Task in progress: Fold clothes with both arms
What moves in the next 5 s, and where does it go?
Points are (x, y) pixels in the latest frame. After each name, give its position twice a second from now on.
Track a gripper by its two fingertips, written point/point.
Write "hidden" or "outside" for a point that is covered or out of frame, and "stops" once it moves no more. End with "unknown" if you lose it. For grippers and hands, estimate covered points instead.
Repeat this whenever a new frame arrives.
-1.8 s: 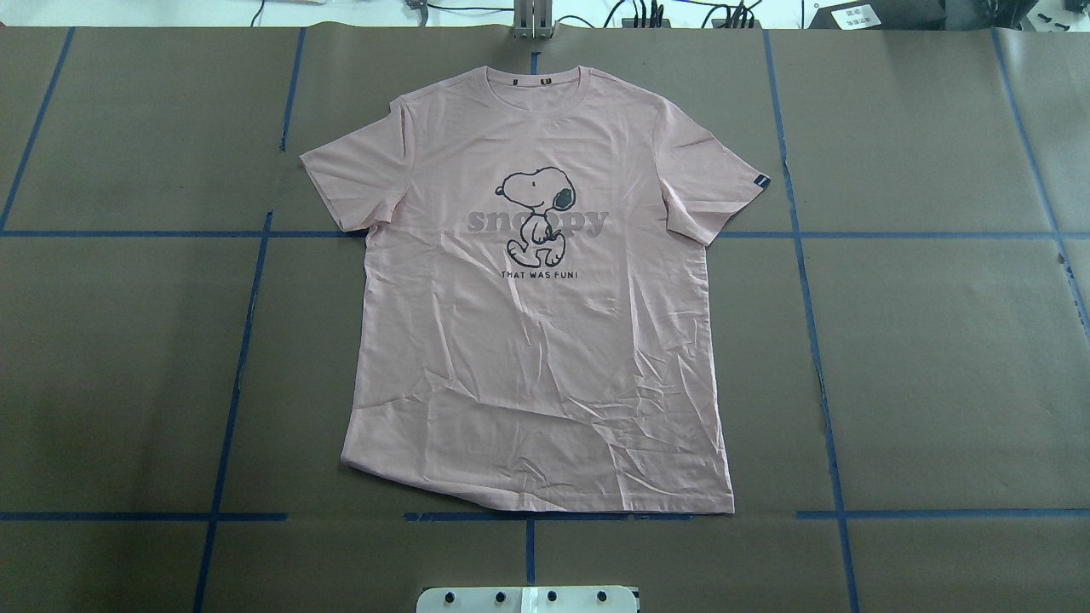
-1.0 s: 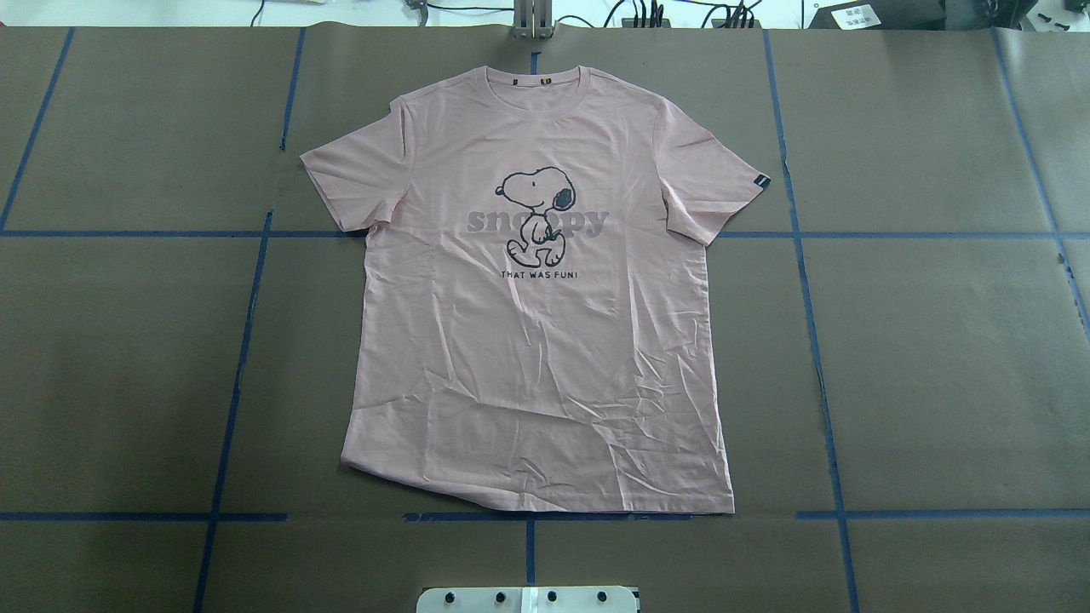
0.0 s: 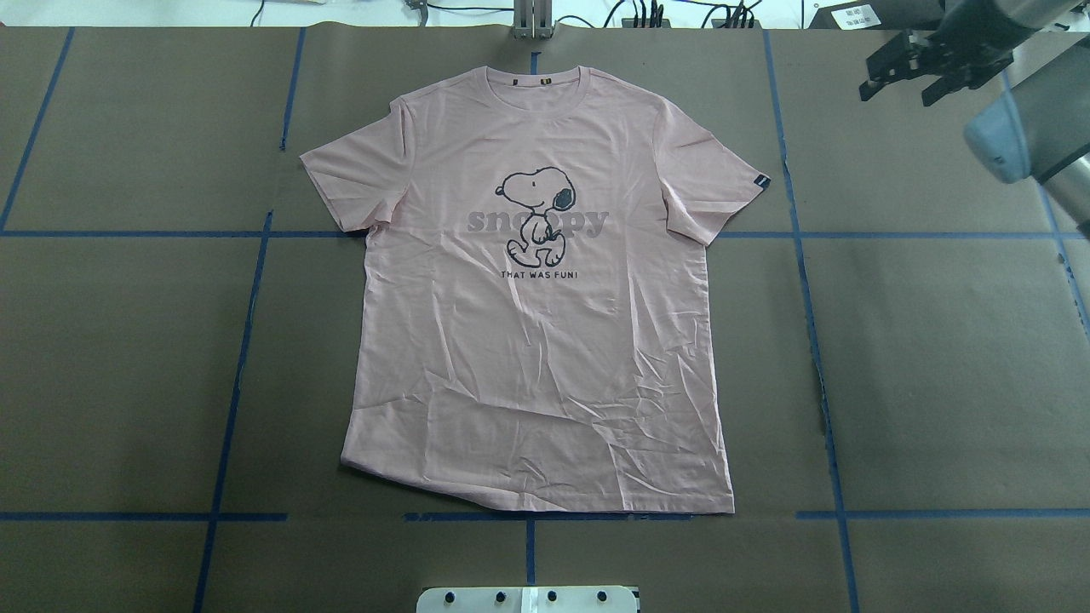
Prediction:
robot's left gripper: outside outside outside/(3, 100) outside/(3, 102) outside/(2, 101) outside/(1, 101) outside/(1, 102) outside/(1, 103) outside/(1, 103) outside/(59, 107) (178, 153)/(239, 150)
robot's right gripper: (857, 99)/(915, 103) (748, 149)/(803, 154) (753, 173)/(806, 172) (741, 173)/(793, 171) (739, 180)/(784, 178) (752, 178)/(758, 177) (705, 159)/(706, 159) (600, 163)/(601, 163) (575, 160)/(595, 158) (553, 153)/(608, 157) (613, 162)/(678, 171)

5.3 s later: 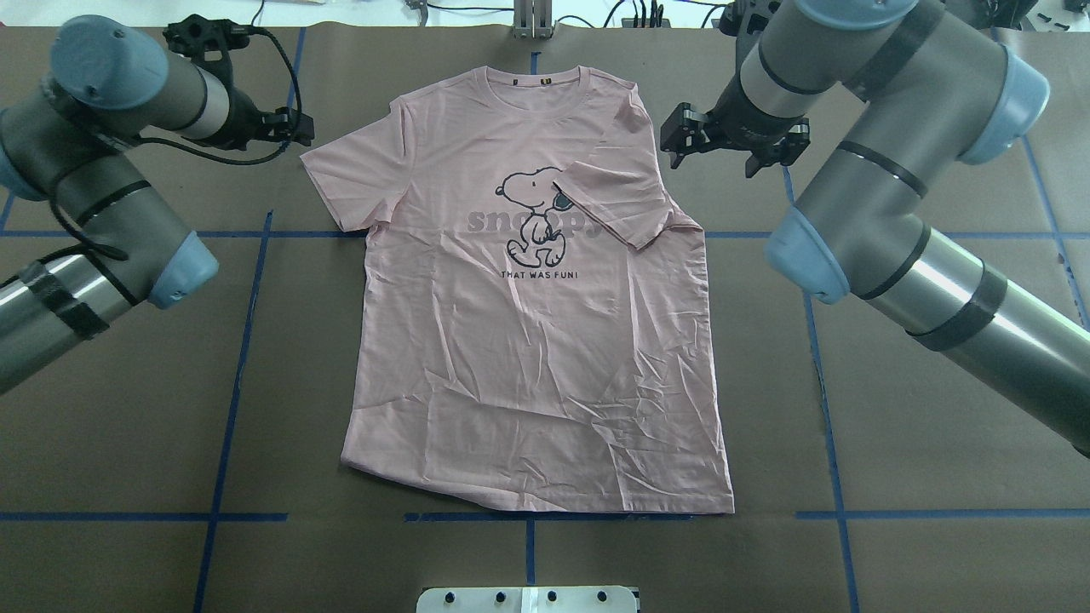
robot's left gripper: (247, 145)/(306, 141) (277, 147)/(332, 146) (286, 156)/(336, 155) (294, 157)/(333, 157) (319, 152)/(320, 152) (399, 125)/(400, 125) (471, 121)/(472, 121) (473, 134)/(504, 125) (431, 159)/(488, 144) (319, 223)/(382, 214) (259, 253)/(326, 247)
robot's right gripper: (675, 164)/(744, 172) (703, 167)/(771, 173) (703, 167)/(771, 173) (702, 168)/(770, 174) (701, 169)/(769, 175) (703, 173)/(771, 178) (711, 181)/(779, 185) (707, 187)/(774, 190) (692, 208)/(757, 214) (697, 325)/(765, 334) (686, 440)/(751, 450)

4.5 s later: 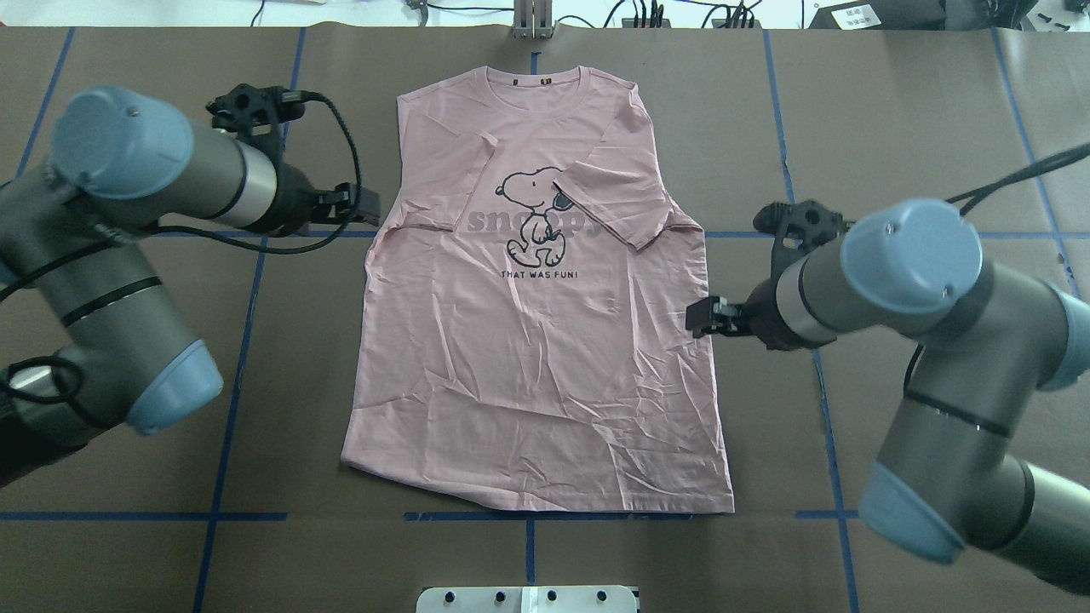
robot's left gripper: (314, 225)/(377, 217) (258, 253)/(325, 247) (261, 254)/(328, 248) (266, 252)/(333, 246) (267, 252)/(334, 246) (267, 252)/(333, 246) (269, 252)/(336, 247) (283, 343)/(348, 321) (319, 482)/(382, 450) (324, 515)/(388, 483) (329, 510)/(392, 478)
robot's right gripper: (696, 331)/(764, 340) (686, 442)/(752, 452) (694, 477)/(759, 484) (692, 496)/(758, 502) (697, 501)/(753, 506) (707, 505)/(733, 508) (719, 501)/(720, 501) (710, 486)/(711, 486) (706, 478)/(708, 478) stops

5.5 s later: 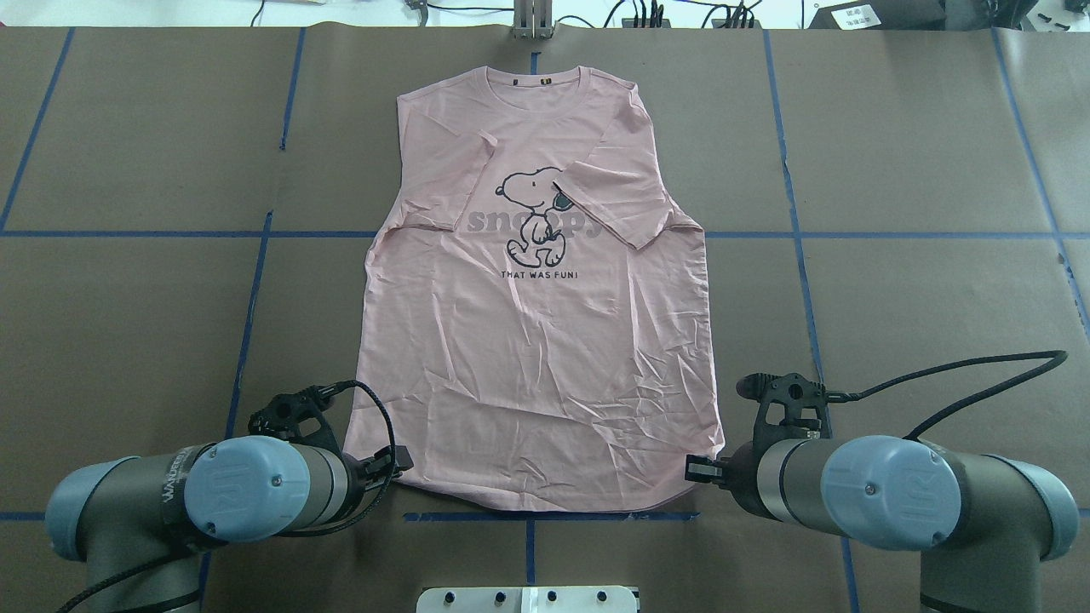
pink Snoopy T-shirt: (536, 301) (536, 301) (536, 301) (536, 301) (533, 300) (530, 298) (531, 301) (537, 337) (539, 335) (537, 301) (535, 261)
robot's left gripper: (334, 500)/(396, 469) (344, 488)/(405, 457) (349, 483)/(408, 453) (353, 480)/(405, 453) (361, 476)/(395, 458) (377, 464)/(378, 463) (370, 467)/(371, 466) (370, 476)/(371, 476) (367, 484)/(369, 483) (374, 417)/(376, 416) (371, 281)/(372, 280)
robot's right gripper: (707, 471)/(708, 471) (708, 470)/(709, 471) (709, 471)/(710, 471) (709, 470)/(710, 470) (709, 469)/(710, 469) (711, 466)/(712, 467) (741, 471)/(742, 472) (735, 558)/(736, 558) (714, 556)/(715, 556) (681, 385)/(682, 385) (707, 261)/(708, 261)

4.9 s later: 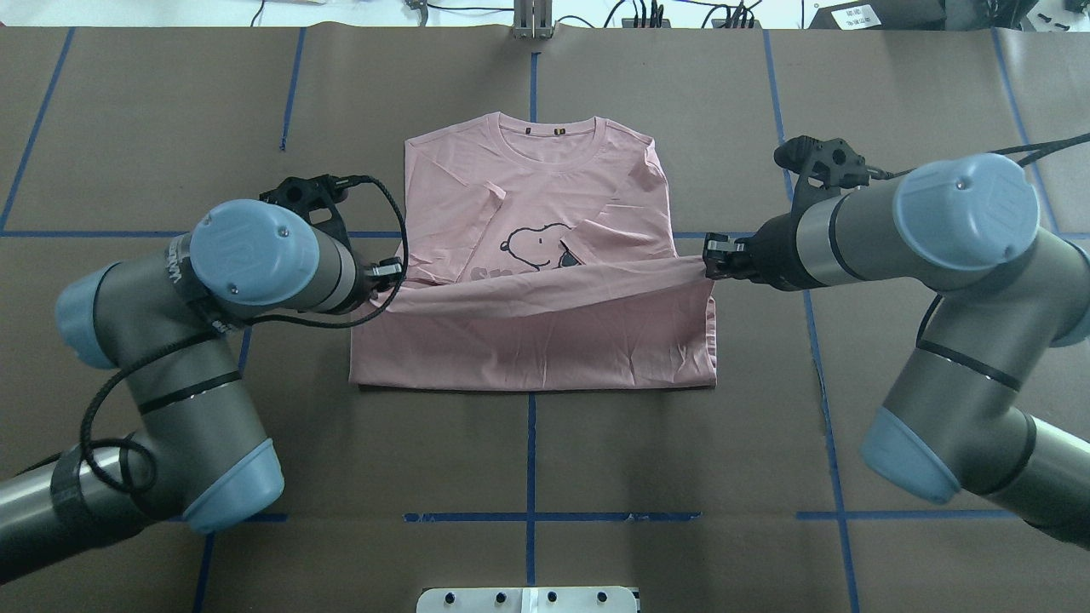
pink Snoopy T-shirt: (535, 264) (535, 242) (535, 230) stops
robot's left gripper: (370, 296)/(372, 296) (386, 197)/(388, 197) (384, 177)/(386, 176) (391, 173)/(392, 173) (390, 173)/(393, 172) (374, 171)/(417, 157) (364, 168)/(421, 149) (363, 162)/(419, 143) (365, 155)/(423, 134) stops
robot's right gripper: (709, 273)/(710, 273) (675, 191)/(676, 191) (682, 124)/(683, 124) (661, 97)/(663, 98) (673, 105)/(674, 106) (670, 109)/(686, 116) (661, 98)/(709, 121) (657, 141)/(710, 164) (667, 279)/(724, 301) (670, 318)/(725, 337) (682, 304)/(736, 321)

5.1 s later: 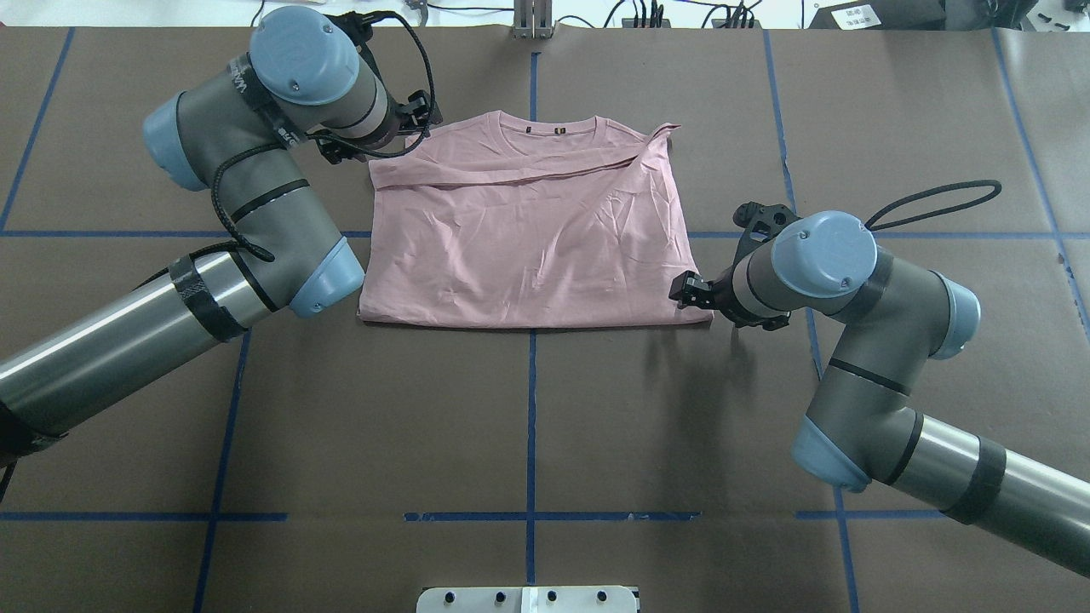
pink Snoopy T-shirt: (536, 228) (536, 228) (547, 240) (563, 259) (597, 307) (639, 368) (671, 414) stops
robot's left gripper: (365, 154)/(423, 132) (359, 158)/(417, 136) (359, 158)/(417, 137) (360, 157)/(418, 135) (362, 154)/(421, 131) (376, 168)/(436, 146) (423, 294)/(478, 263) (444, 374)/(497, 338) (441, 409)/(495, 374) (446, 427)/(497, 394) (469, 417)/(481, 410)
robot's right gripper: (683, 304)/(736, 320) (695, 314)/(712, 319) (700, 320)/(702, 320) (718, 348)/(720, 349) (796, 514)/(798, 514) (777, 610)/outside (687, 436)/(753, 466) (704, 326)/(776, 354) (687, 302)/(757, 331) stops

